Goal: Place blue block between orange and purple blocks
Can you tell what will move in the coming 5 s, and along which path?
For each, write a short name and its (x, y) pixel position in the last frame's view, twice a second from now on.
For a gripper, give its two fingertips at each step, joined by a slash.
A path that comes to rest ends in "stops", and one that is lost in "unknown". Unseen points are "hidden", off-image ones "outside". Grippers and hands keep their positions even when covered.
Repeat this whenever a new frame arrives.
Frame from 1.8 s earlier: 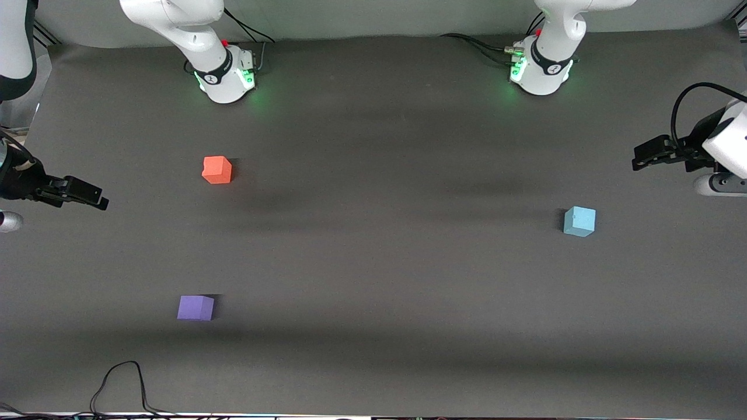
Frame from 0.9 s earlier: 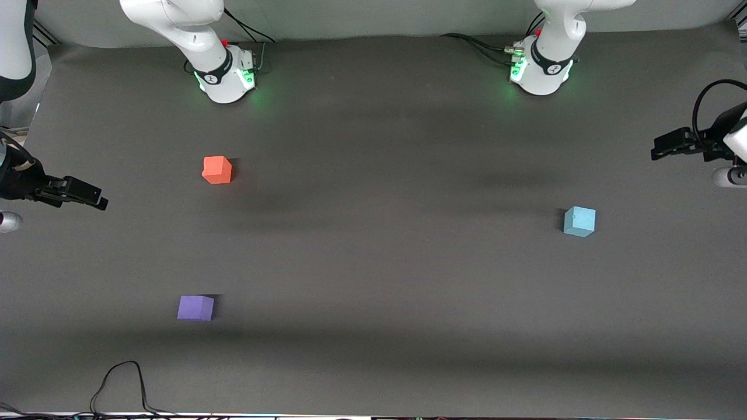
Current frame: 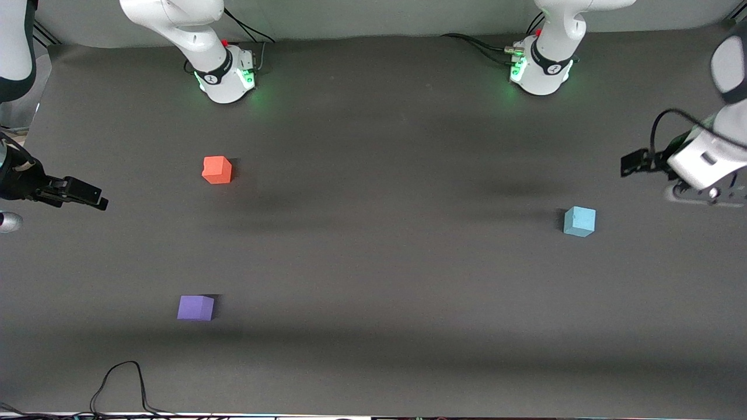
light blue block: (579, 220) (579, 220) (579, 220) (579, 220) (579, 220) (584, 221) (610, 211) hidden (386, 184) (373, 194) (368, 197)
robot's left gripper: (625, 172)/(669, 175) (593, 204)/(630, 209) (573, 218)/(606, 222) (567, 220)/(599, 226) (568, 221)/(594, 224) (575, 223)/(593, 225) (622, 211)/(645, 213) (502, 196)/(525, 195) (384, 188)/(404, 185) (361, 199)/(378, 197) (355, 200)/(378, 197)
robot's right gripper: (64, 203)/(104, 206) (64, 203)/(104, 206) (63, 203)/(104, 206) (63, 203)/(104, 206) (63, 203)/(104, 206) (63, 203)/(104, 206) (64, 204)/(104, 207) (63, 202)/(103, 204) (67, 197)/(106, 201) (66, 197)/(105, 201) (79, 202)/(118, 205)

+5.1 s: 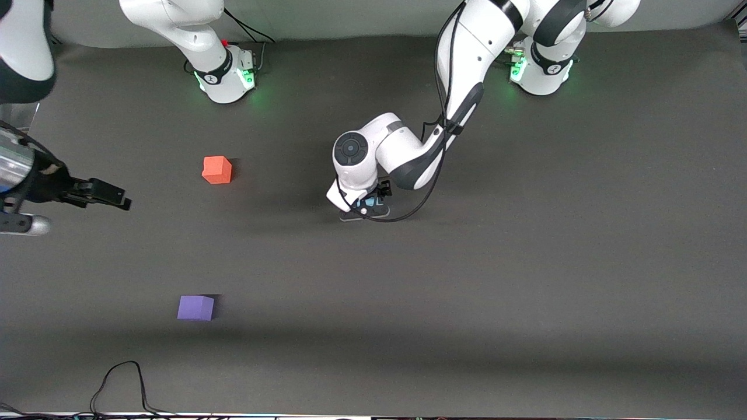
light blue block: (368, 197) (368, 197) (368, 197) (368, 197) (368, 197) (368, 197) (312, 213) (251, 227) (203, 234) stops
robot's left gripper: (352, 201)/(380, 198) (372, 198)/(408, 195) (522, 229)/(562, 226) (620, 225)/(666, 224) (642, 193)/(694, 191) (638, 177)/(690, 176) (640, 169)/(692, 170) (634, 169)/(685, 170) stops
robot's right gripper: (90, 204)/(129, 206) (124, 204)/(164, 202) (240, 206)/(277, 200) (337, 209)/(370, 206) (352, 206)/(382, 205) (354, 200)/(379, 199) (323, 212)/(341, 212) (204, 237)/(224, 238) (192, 236)/(208, 237) (198, 237)/(216, 238) (190, 241)/(219, 242)

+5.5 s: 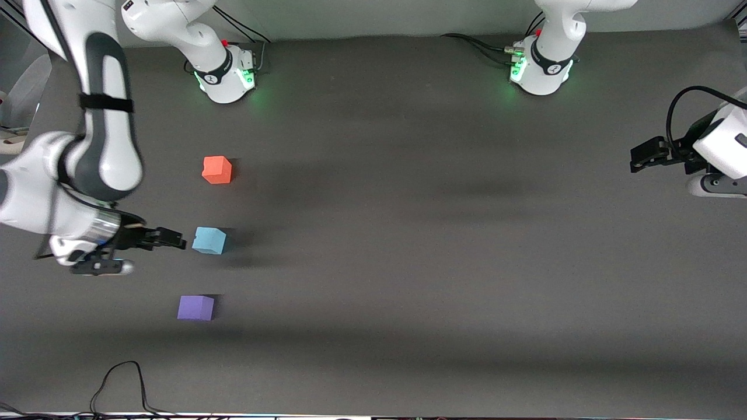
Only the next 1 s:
robot's right gripper: (153, 246)/(183, 245) (107, 238)/(142, 234) (86, 237)/(124, 234)

